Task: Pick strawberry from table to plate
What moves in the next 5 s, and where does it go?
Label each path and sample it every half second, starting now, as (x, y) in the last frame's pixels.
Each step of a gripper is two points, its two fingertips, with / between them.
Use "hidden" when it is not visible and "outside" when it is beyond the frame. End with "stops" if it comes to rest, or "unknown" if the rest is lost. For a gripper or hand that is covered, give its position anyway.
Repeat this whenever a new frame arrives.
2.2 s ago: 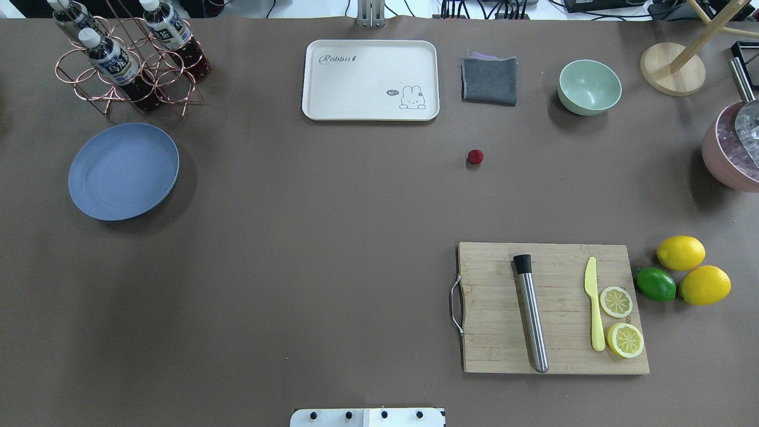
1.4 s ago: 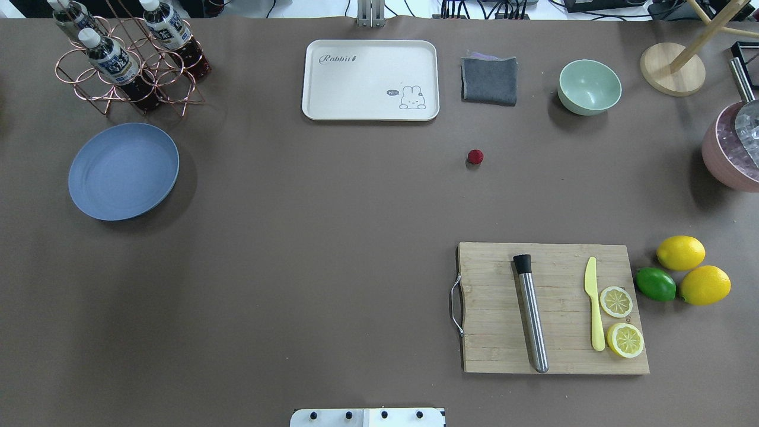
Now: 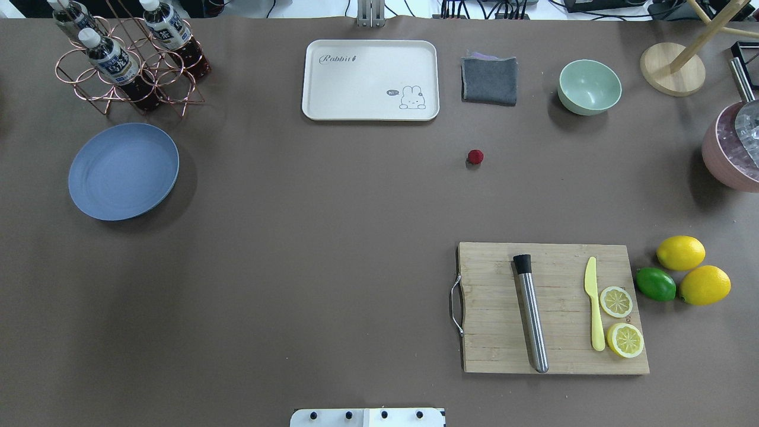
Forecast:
blue plate: (123, 171) (123, 171) (123, 171) (123, 171) (123, 171) (123, 171) (124, 171) (124, 172) (125, 175) (136, 166) (182, 155)
robot's left gripper: outside outside outside outside outside outside/(33, 149) (43, 168)/(80, 174) (62, 177)/(95, 184) (80, 181)/(88, 182) (81, 162)/(83, 162) (116, 143)/(118, 143)
robot's right gripper: outside outside outside outside outside outside (738, 127)/outside (704, 126)/(751, 126) (694, 124)/(741, 124) (693, 123)/(741, 123) (690, 120)/(737, 120)

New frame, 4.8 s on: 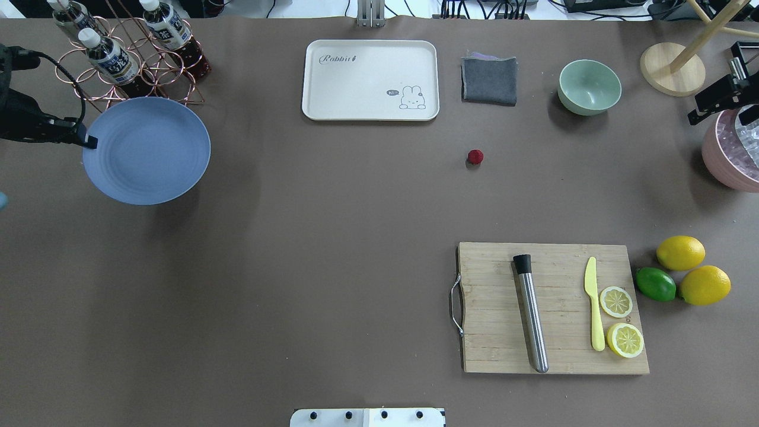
blue plate: (147, 151) (233, 163) (313, 185) (375, 224) (377, 227) stops
robot's left gripper: (95, 144)/(97, 144) (178, 163)/(180, 162) (267, 193)/(269, 193) (318, 232)/(320, 231) (323, 235)/(325, 234) (314, 236)/(323, 233) (287, 229)/(327, 222) (280, 222)/(320, 214) (261, 210)/(301, 204) (254, 206)/(294, 201) (254, 206)/(294, 201)
robot's right gripper: (692, 121)/(740, 121) (668, 114)/(716, 114) (598, 108)/(646, 111) (532, 114)/(575, 119) (509, 126)/(551, 130) (491, 141)/(532, 145) (478, 151)/(520, 153) (463, 151)/(501, 152) (464, 157)/(496, 157) (464, 154)/(494, 155) (467, 154)/(485, 154)

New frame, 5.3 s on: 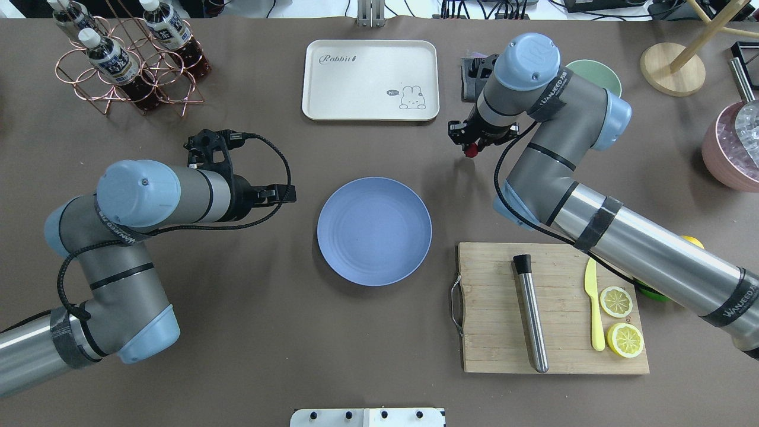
red strawberry: (471, 149) (447, 176) (423, 203) (400, 235) (390, 249) (381, 244) (381, 240) stops
robot's left gripper: (251, 201)/(292, 195) (196, 169)/(238, 169) (122, 145)/(165, 151) (77, 144)/(120, 153) (60, 146)/(102, 156) (59, 147)/(101, 157) (59, 147)/(100, 157) (58, 148)/(100, 158) (8, 145)/(51, 158) outside outside
robot's right gripper: (464, 146)/(477, 147) (457, 132)/(470, 133) (422, 176)/(437, 177) (393, 231)/(407, 231) (384, 246)/(398, 246) (373, 241)/(387, 241) (362, 223)/(392, 225) (381, 186)/(427, 192) (510, 157)/(562, 155) (688, 146)/(742, 136) outside

